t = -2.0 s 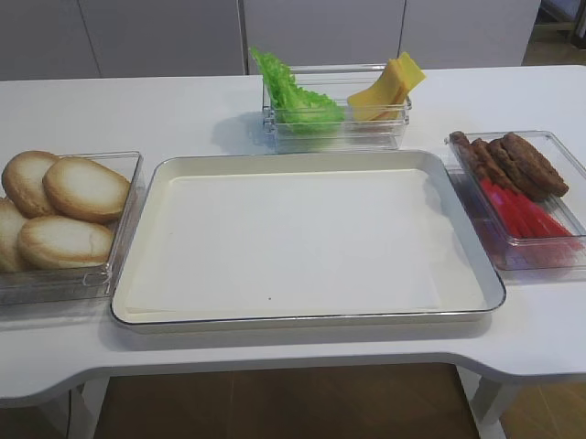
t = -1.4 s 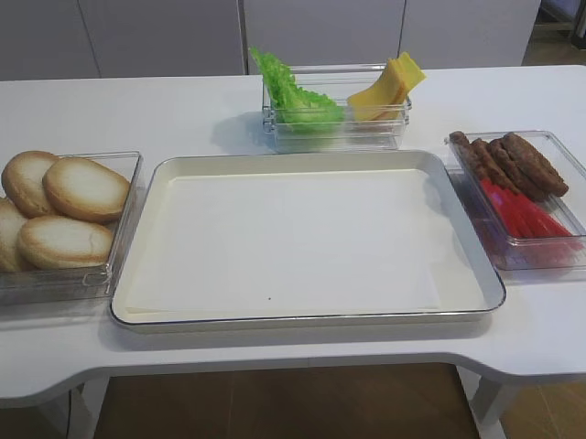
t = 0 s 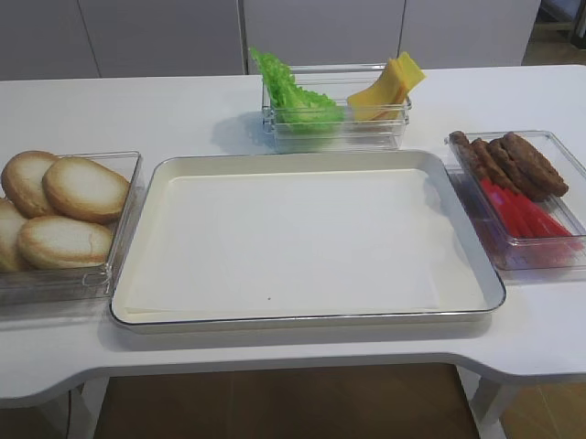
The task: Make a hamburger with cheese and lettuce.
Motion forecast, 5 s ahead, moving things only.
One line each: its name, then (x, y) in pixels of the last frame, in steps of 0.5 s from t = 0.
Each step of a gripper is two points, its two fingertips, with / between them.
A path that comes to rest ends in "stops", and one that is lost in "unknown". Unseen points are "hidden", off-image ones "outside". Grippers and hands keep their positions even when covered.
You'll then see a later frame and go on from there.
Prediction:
toasted bun half: (35, 186) (35, 186) (35, 186) (35, 186) (35, 186) (35, 186) (35, 186) (35, 187) (36, 187) (36, 180) (36, 165)
robot's left gripper: outside outside outside/(12, 146) outside/(29, 160) outside/(33, 155) (3, 180)/(45, 165) (9, 179)/(40, 168) (13, 179)/(32, 172) (18, 177)/(27, 174) (16, 173)/(25, 170) (13, 161)/(22, 158)

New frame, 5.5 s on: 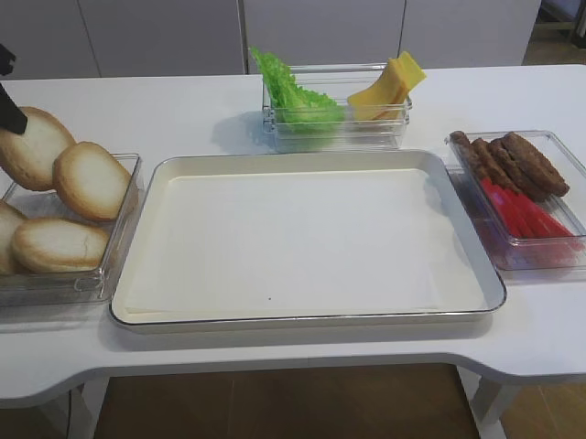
toasted bun half: (37, 149) (25, 120) (42, 82) (138, 71) (251, 92) (289, 122) (302, 152) (316, 183) (316, 195) (307, 209) (300, 219)
toasted bun half: (92, 181) (86, 193) (85, 199) stops
robot's left gripper: (10, 129)/(19, 127) outside/(2, 94) (0, 62)/(8, 58) (118, 53)/(125, 49) (235, 73)/(242, 68) (270, 121)/(277, 116) (291, 144)/(297, 138) (293, 176)/(298, 170) (293, 190)/(297, 184) (282, 198)/(287, 193) (275, 209)/(280, 204)

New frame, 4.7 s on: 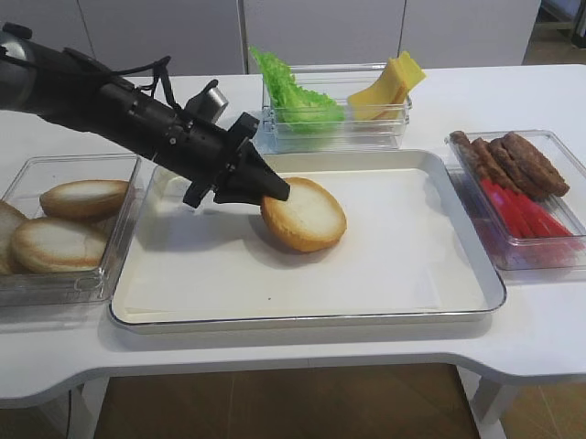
robot's left gripper: (279, 204)/(284, 199) (275, 209)/(280, 204) (274, 210)/(282, 203) (270, 213)/(294, 187) (264, 198)/(295, 167) (253, 204)/(286, 176) (169, 166)/(215, 155) (42, 108)/(98, 111) outside outside outside

